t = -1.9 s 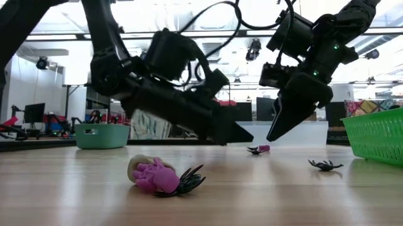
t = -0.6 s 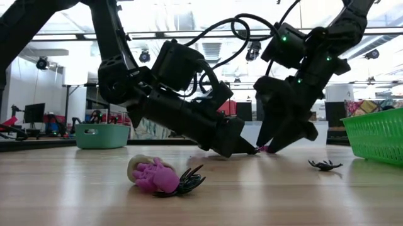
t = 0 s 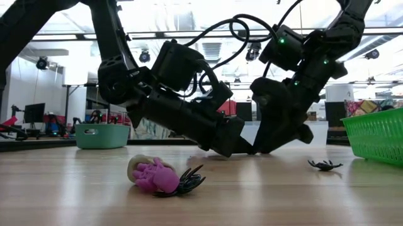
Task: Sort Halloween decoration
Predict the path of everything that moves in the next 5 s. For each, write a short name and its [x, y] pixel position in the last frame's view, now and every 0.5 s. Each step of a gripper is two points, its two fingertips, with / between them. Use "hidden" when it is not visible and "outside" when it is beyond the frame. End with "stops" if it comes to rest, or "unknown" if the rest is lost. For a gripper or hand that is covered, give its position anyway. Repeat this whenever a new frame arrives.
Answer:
black plastic spider: [256, 152] [255, 152] [255, 151] [249, 129] [240, 99] hidden hidden hidden hidden hidden hidden
robot's left gripper: [248, 152]/[250, 153] [248, 152]/[250, 153] [245, 138]/[248, 140] [235, 103]/[237, 104] [202, 69]/[204, 66] [203, 61]/[205, 58] [202, 63]/[204, 61] [202, 64]/[204, 61] [202, 64]/[204, 61] [203, 68]/[205, 66] [204, 66]/[207, 64]
robot's right gripper: [257, 153]/[262, 158] [258, 155]/[258, 155] [257, 152]/[257, 152] [251, 129]/[251, 129] [240, 89]/[240, 89] [249, 121]/[249, 121] [247, 129]/[247, 128] [241, 128]/[245, 127] [245, 126]/[252, 124] [242, 79]/[249, 83] [247, 64]/[252, 72]

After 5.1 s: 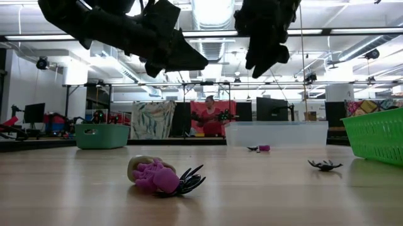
small purple toy: [264, 148] [264, 148] [264, 148] [264, 148] [263, 147] [262, 145] [254, 113] [231, 47] [224, 18] hidden hidden
robot's left gripper: [204, 66]/[207, 64] [204, 63]/[206, 61] [201, 56]/[203, 54] [199, 60]/[201, 57] [199, 60]/[202, 57] [200, 59]/[202, 56] [201, 58]/[203, 55] [206, 28]/[208, 24] [209, 13]/[208, 8] [209, 6]/outside outside
robot's right gripper: [248, 69]/[254, 77] [259, 108]/[264, 111] [260, 129]/[269, 126] [256, 144]/[268, 141] [259, 152]/[269, 150] [263, 151]/[263, 151] [258, 117]/[259, 118] [229, 48]/[229, 48] [221, 23]/[221, 24] [220, 5]/[220, 5] [220, 1]/[220, 2]

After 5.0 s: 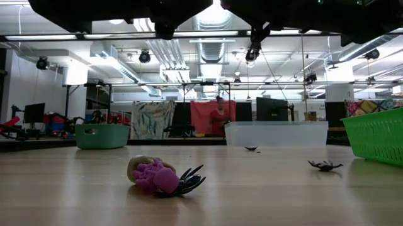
small purple toy: hidden [224, 5] [224, 6] [224, 6] [193, 35] [151, 76] [104, 122] hidden hidden hidden hidden
robot's left gripper: outside outside outside outside [212, 14]/[212, 14] [153, 79]/[153, 79] [107, 119]/[107, 119] [102, 121]/[106, 122] [111, 110]/[117, 112] [149, 75]/[153, 73] [152, 68]/[156, 66]
robot's right gripper: [220, 1]/[220, 2] [220, 2]/[220, 3] [220, 3]/[220, 4] [220, 2]/[219, 6] [221, 7]/[220, 16] [224, 14]/[224, 22] [224, 17]/[224, 25] [223, 26]/[224, 35] [227, 72]/[231, 78] [241, 86]/[244, 88] [245, 114]/[245, 114]

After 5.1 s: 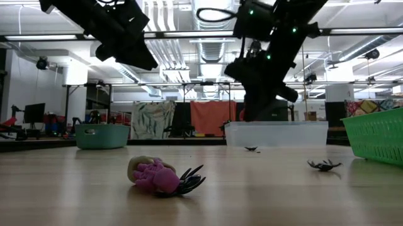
black plastic spider: [251, 149] [251, 149] [247, 148] [237, 150] [235, 151] [235, 151] [235, 151] [235, 151] hidden hidden hidden
robot's left gripper: [152, 68]/[156, 66] [151, 68]/[156, 67] [152, 69]/[156, 68] [156, 80]/[160, 79] [174, 97]/[176, 97] [223, 101]/[225, 103] [233, 122]/[234, 123] [234, 127]/[236, 129] [238, 146]/[240, 150] [238, 152]/[239, 155] [238, 152]/[239, 154]
robot's right gripper: [246, 120]/[246, 120] [250, 142]/[250, 142] [252, 150]/[252, 150] [230, 138]/[230, 138] [232, 123]/[232, 123] [236, 119]/[236, 119] [237, 86]/[237, 86] [241, 68]/[241, 68] stops

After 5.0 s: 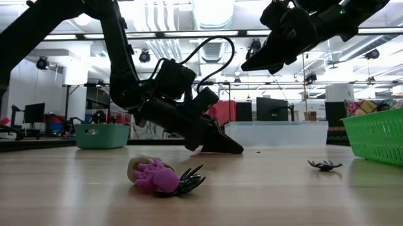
robot's left gripper: [238, 152]/[239, 154] [239, 142]/[240, 143] [243, 83]/[245, 81] [250, 103]/[253, 102] [252, 111]/[257, 109] [254, 94]/[261, 90] [240, 63]/[244, 56] [202, 52]/[199, 42] [160, 63]/[139, 49] [150, 84]/[124, 72] [159, 119]/[128, 112]
robot's right gripper: [241, 69]/[241, 69] [242, 68]/[242, 68] [252, 43]/[252, 43] [264, 24]/[264, 24] [264, 31]/[264, 31] [264, 32]/[264, 32] [268, 52]/[268, 52] [287, 69]/[287, 69] [310, 45]/[310, 45] [359, 45]/[359, 45] [356, 45]/[356, 46]

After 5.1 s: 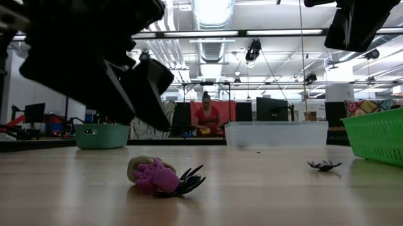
purple skeleton toy: [156, 176] [156, 176] [155, 177] [151, 176] [153, 162] [150, 174] [153, 176] stops
beige rubber finger: [150, 170] [150, 170] [150, 170] [152, 169] [157, 159] [153, 166] [152, 167] [160, 166] [167, 155] [180, 150] [202, 156]
black plastic spider: [181, 185] [181, 185] [180, 185] [175, 188] [169, 191] [166, 188] stops
robot's left gripper: [162, 125]/[132, 119] [158, 150]/[123, 148] [161, 168]/[128, 171] [155, 169]/[137, 170] [158, 157]/[145, 157] [158, 162]/[142, 163] [152, 170]/[130, 173] [151, 171]/[143, 173] [158, 155]/[152, 156] [170, 152]/[167, 153] [180, 151]/[178, 151]
robot's right gripper: [355, 46]/[355, 46] [354, 48]/[354, 48] [353, 48]/[353, 48] [352, 48]/[352, 48] [358, 46]/[358, 46] [354, 47]/[354, 47] [354, 47]/[354, 47] [353, 46]/[353, 47] [350, 44]/[350, 44] [313, 53]/[313, 53] [251, 93]/[251, 93]

